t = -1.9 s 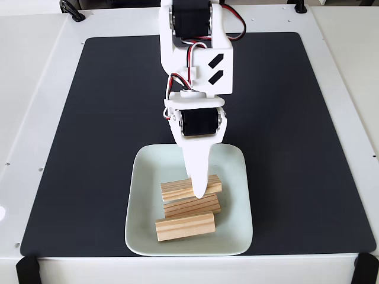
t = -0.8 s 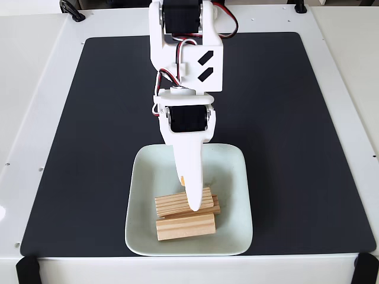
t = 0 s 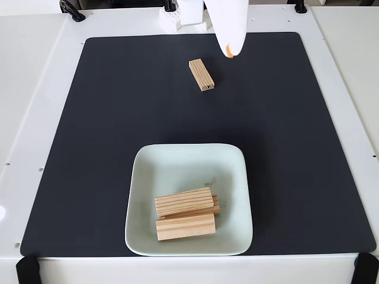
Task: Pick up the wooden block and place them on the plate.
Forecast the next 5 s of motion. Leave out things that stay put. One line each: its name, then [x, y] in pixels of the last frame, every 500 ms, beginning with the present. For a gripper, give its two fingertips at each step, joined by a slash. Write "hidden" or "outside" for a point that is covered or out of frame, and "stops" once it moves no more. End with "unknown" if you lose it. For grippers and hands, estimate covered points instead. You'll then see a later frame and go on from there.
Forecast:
gripper: [230, 51]/[231, 50] [218, 43]/[220, 43] [197, 36]/[200, 36] [175, 44]/[187, 42] [174, 59]/[216, 54] [182, 60]/[221, 52] [181, 76]/[219, 68] [185, 77]/[223, 68] [193, 77]/[231, 69] [195, 79]/[203, 77] [196, 80]/[204, 78]

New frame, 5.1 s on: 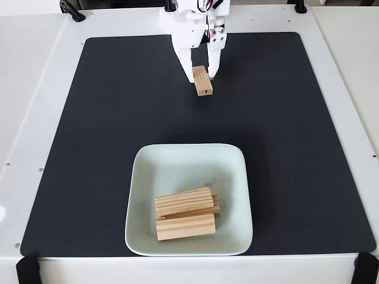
wooden block: [203, 80] [217, 46] [203, 71] [184, 134] [184, 155] [184, 169] [182, 181] [181, 191] stops
gripper: [195, 80]/[204, 79] [214, 52]/[227, 50] [203, 80]/[206, 78] [187, 137]/[188, 141] [189, 162]/[190, 167] [189, 162]/[190, 167] [180, 158]/[181, 173] [180, 158]/[182, 172] [180, 156]/[180, 156] [189, 124]/[189, 124] outside

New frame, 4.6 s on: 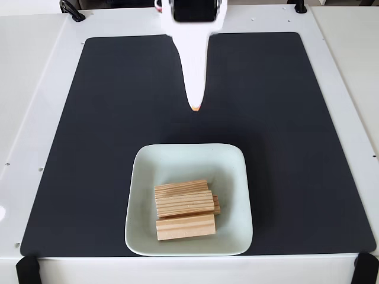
gripper: [196, 100]/[196, 100] outside outside outside [201, 0]/[201, 0] [199, 62]/[199, 62] [198, 66]/[198, 66] [198, 66]/[198, 66] [199, 66]/[199, 66] [191, 66]/[191, 66] [189, 66]/[189, 66]

